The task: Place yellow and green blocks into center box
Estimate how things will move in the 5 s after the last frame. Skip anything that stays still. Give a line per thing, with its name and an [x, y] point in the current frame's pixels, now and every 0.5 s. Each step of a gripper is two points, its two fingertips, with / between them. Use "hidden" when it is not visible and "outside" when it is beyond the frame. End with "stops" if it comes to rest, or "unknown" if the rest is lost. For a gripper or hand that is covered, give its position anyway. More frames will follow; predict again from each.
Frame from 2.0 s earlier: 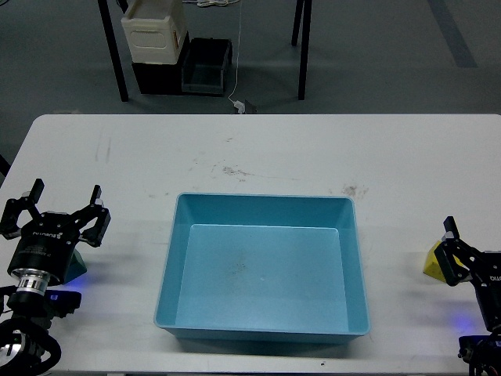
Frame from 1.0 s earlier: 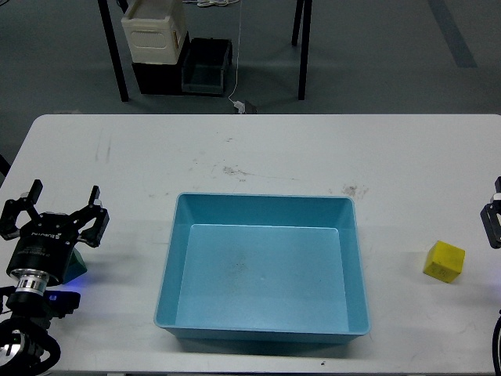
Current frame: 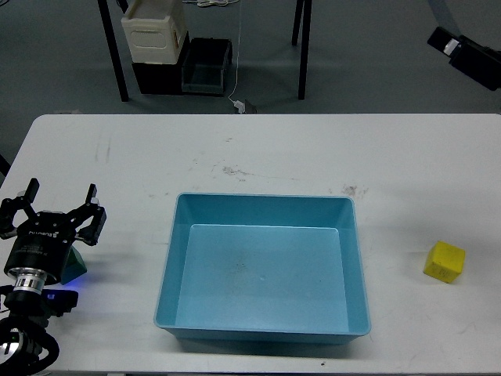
yellow block: [444, 262] [444, 262] [444, 262] [444, 262] [444, 262] [443, 261] [439, 263] [470, 147] [411, 72] [297, 170] [297, 241]
right gripper: [431, 36]/[460, 38] [421, 122]/[449, 100] [442, 212]/[465, 177] [450, 269]/[470, 229] [438, 275]/[457, 236] [435, 283]/[455, 248] [430, 278]/[453, 250] [454, 163]/[489, 137] [393, 93]/[431, 57] [292, 191]/[305, 150] [294, 259]/[301, 222]

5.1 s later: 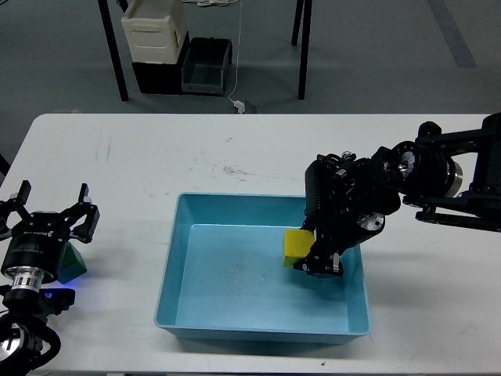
yellow block: [298, 248] [299, 268] stops
left gripper: [27, 183]/[85, 186] [24, 179]/[83, 182] [12, 172]/[72, 176] [0, 131]/[14, 134] [10, 102]/[30, 104] [20, 74]/[47, 74] [40, 66]/[67, 67] [46, 199]/[74, 238] [47, 225]/[73, 262] [48, 232]/[77, 265] [49, 237]/[77, 268]
right gripper: [295, 266]/[302, 230] [297, 284]/[299, 240] [254, 226]/[270, 185] [196, 110]/[225, 78] outside outside outside outside outside outside outside

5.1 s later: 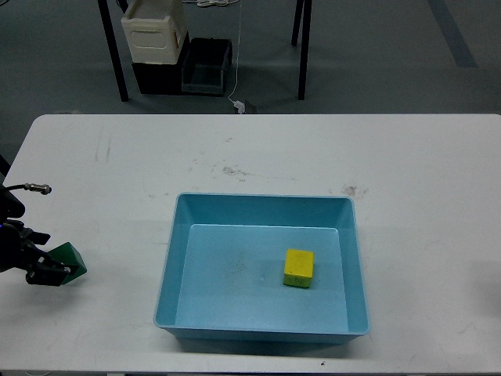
green block: [65, 263] [66, 262] [63, 256] [69, 169] [149, 135] [236, 216] [231, 252] [225, 269] [227, 261] [219, 264] [219, 264]
left gripper: [49, 237]/[78, 269] [58, 242]/[77, 264] [51, 244]/[75, 263] [56, 158]/[82, 178] [134, 119]/[158, 151] [234, 197]/[243, 232] [231, 236]/[236, 267] [225, 251]/[231, 284] [228, 242]/[233, 275] [220, 227]/[222, 270] [153, 170]/[178, 210]
right gripper: outside outside outside outside outside outside outside outside [497, 222]/[499, 219] [496, 196]/[499, 192] [475, 176]/[499, 171]

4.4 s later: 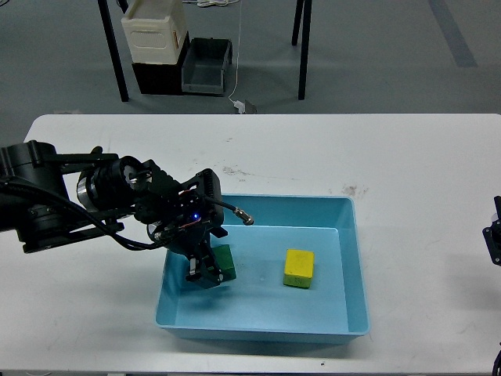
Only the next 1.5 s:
left gripper: [226, 233]/[226, 277] [160, 176]/[183, 216] [94, 119]/[139, 155] [34, 102]/[96, 130]
right gripper: [498, 198]/[499, 194] [477, 178]/[499, 173] [456, 157]/[499, 153] [444, 149]/[499, 145]

